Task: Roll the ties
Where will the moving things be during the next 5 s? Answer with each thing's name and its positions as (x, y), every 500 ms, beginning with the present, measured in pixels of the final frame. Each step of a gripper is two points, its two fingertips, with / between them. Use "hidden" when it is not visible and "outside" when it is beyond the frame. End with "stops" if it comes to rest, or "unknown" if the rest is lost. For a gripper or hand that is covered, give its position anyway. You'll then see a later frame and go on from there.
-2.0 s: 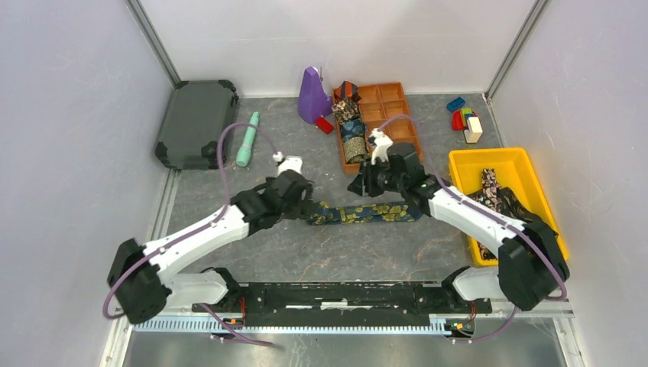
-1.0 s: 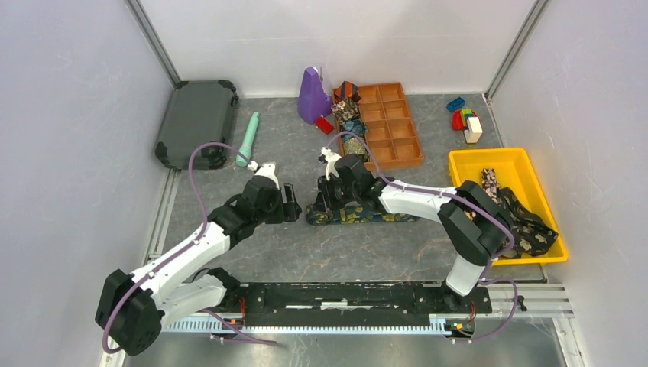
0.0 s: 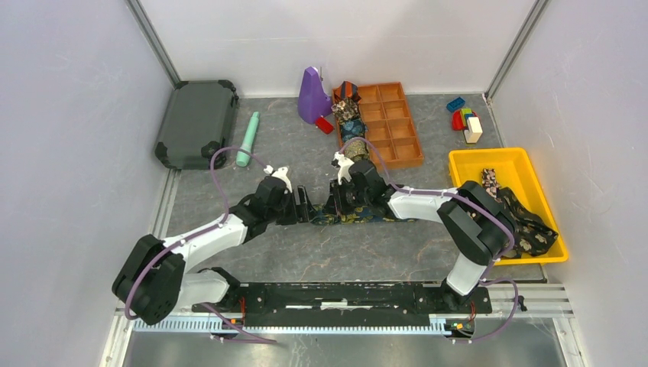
navy tie with yellow floral pattern: (361, 215) (361, 215) (362, 216) (368, 217) (368, 218) (361, 218) (351, 218) (343, 215) (335, 209) hidden hidden
robot's left gripper: (298, 215)/(317, 214) (309, 219)/(325, 215) (318, 216)/(329, 213) (322, 214)/(327, 213) (319, 214)/(325, 213) (307, 211)/(314, 212) (295, 210)/(302, 212) (289, 209)/(296, 211) (295, 205)/(300, 208) (303, 207)/(308, 210) (307, 208)/(314, 214)
robot's right gripper: (324, 210)/(325, 209) (324, 211)/(325, 211) (328, 211)/(328, 211) (329, 210)/(329, 210) (327, 204)/(332, 202) (332, 211)/(334, 210) (313, 217)/(315, 216) (342, 209)/(344, 208) (355, 203)/(357, 202) (362, 201)/(364, 201) (366, 197)/(368, 197)

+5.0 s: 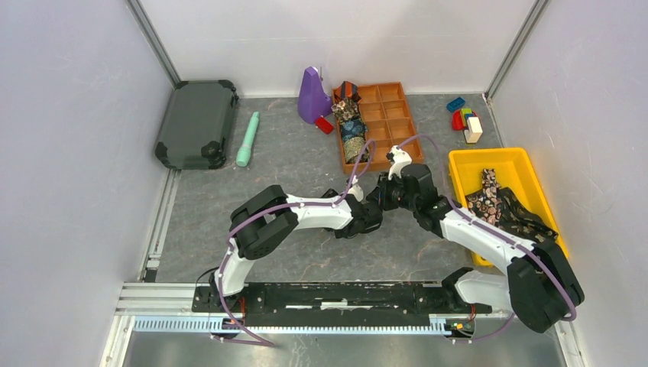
robot's left gripper: (307, 208)/(315, 215) (310, 205)/(326, 216) (303, 204)/(317, 209) (291, 230)/(293, 230) (302, 223)/(303, 223) (306, 218)/(307, 218) (309, 213)/(310, 212) (308, 211)/(309, 211) (307, 208)/(310, 207) (308, 213)/(312, 212) (291, 211)/(312, 211)
robot's right gripper: (366, 197)/(368, 197) (366, 183)/(369, 182) (347, 165)/(350, 164) (312, 170)/(313, 170) (305, 186)/(306, 185) (304, 193)/(305, 193) (303, 194)/(303, 193) (301, 193)/(304, 191) (303, 186)/(312, 182) (304, 182)/(316, 178) (318, 174)/(330, 172)

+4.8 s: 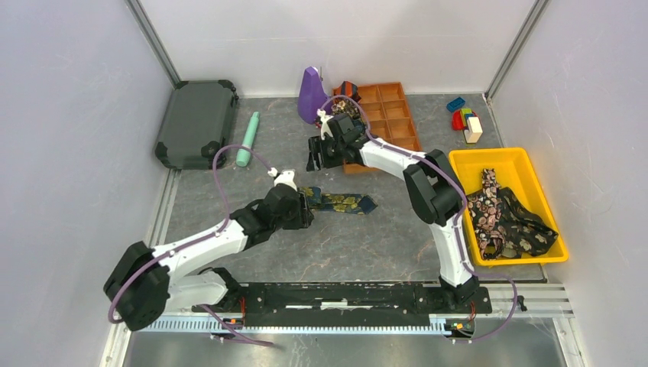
navy tie with yellow floral pattern: (337, 202) (336, 202) (335, 203) (332, 204) (329, 206) (329, 206) (330, 207) (330, 207) (328, 209) (326, 213) (326, 214)
robot's left gripper: (300, 216)/(312, 216) (280, 202)/(303, 200) (283, 198)/(304, 196) (287, 199)/(307, 197) (291, 198)/(310, 196) (298, 196)/(314, 195) (301, 196)/(316, 195) (305, 196)/(312, 195) (299, 199)/(308, 199) (295, 202)/(305, 202) (294, 202)/(304, 204)
robot's right gripper: (308, 169)/(321, 165) (318, 178)/(330, 176) (314, 190)/(324, 189) (317, 195)/(319, 195) (317, 200)/(320, 199) (318, 201)/(321, 200) (318, 201)/(321, 201) (318, 201)/(322, 201) (323, 203)/(330, 201) (327, 215)/(332, 214) (332, 213)/(337, 212)

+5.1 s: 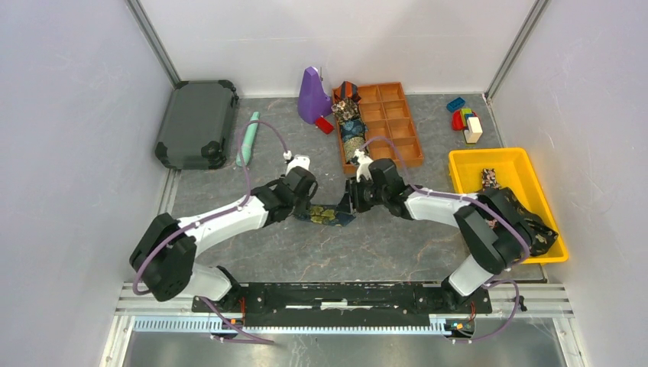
robot's left gripper: (294, 201)/(304, 202) (292, 200)/(302, 203) (298, 199)/(307, 204) (305, 202)/(313, 208) (304, 200)/(318, 211) (306, 200)/(325, 213) (310, 199)/(335, 212) (279, 194)/(306, 197) stops
robot's right gripper: (337, 208)/(343, 206) (357, 207)/(363, 206) (364, 209)/(369, 208) (365, 209)/(371, 208) (365, 206)/(371, 205) (362, 193)/(367, 192) (360, 190)/(366, 189) (333, 203)/(340, 200) (330, 229)/(335, 227) (332, 228)/(338, 227) (340, 212)/(346, 210)

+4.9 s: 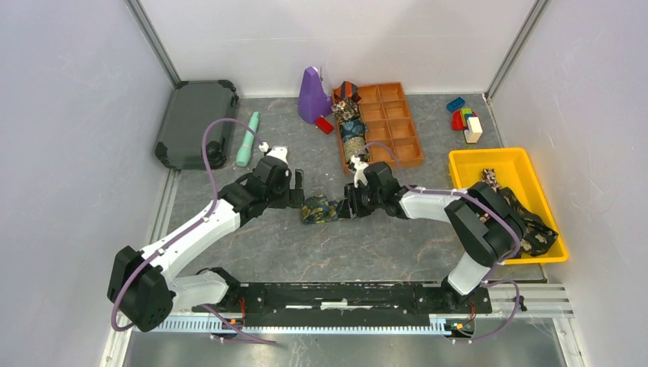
robot's left gripper: (276, 196)/(302, 197) (274, 202)/(300, 202) (274, 205)/(300, 205) (279, 205)/(305, 205) (288, 208)/(312, 208) (290, 207)/(313, 207) (278, 205)/(303, 204) (280, 209)/(304, 207) (284, 202)/(307, 199) (293, 202)/(312, 199) (294, 201)/(313, 199)
robot's right gripper: (339, 215)/(345, 213) (336, 201)/(347, 197) (320, 198)/(329, 194) (323, 200)/(329, 198) (330, 205)/(334, 203) (330, 205)/(336, 203) (318, 199)/(331, 194) (317, 205)/(326, 202) (317, 205)/(324, 202) (317, 199)/(326, 196) (312, 194)/(321, 192)

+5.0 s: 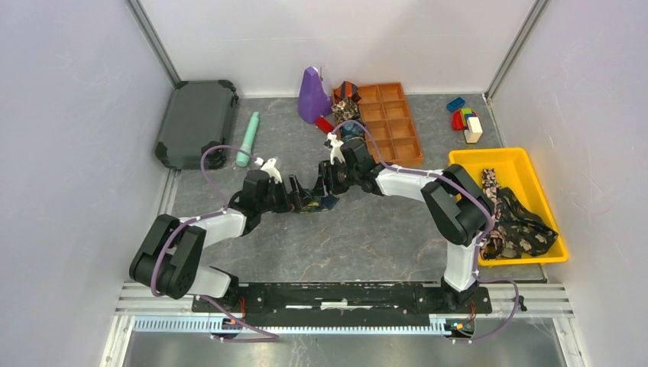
navy tie with yellow floral pattern: (314, 201) (313, 201) (311, 201) (313, 200) (311, 199) (314, 194) (331, 179) (365, 154) (386, 143) (384, 149) (384, 151)
robot's left gripper: (294, 201)/(313, 199) (291, 199)/(310, 196) (290, 198)/(309, 194) (295, 199)/(312, 196) (299, 199)/(313, 195) (303, 199)/(312, 196) (323, 179)/(332, 178) (367, 149)/(377, 148) (383, 139)/(393, 139) (380, 148)/(390, 150) (380, 147)/(391, 150)
robot's right gripper: (312, 194)/(321, 192) (311, 194)/(319, 192) (313, 192)/(320, 191) (317, 193)/(323, 191) (319, 197)/(324, 196) (320, 196)/(327, 195) (364, 176)/(376, 175) (398, 172)/(413, 173) (405, 183)/(420, 184) (406, 186)/(421, 187) (406, 188)/(421, 189)

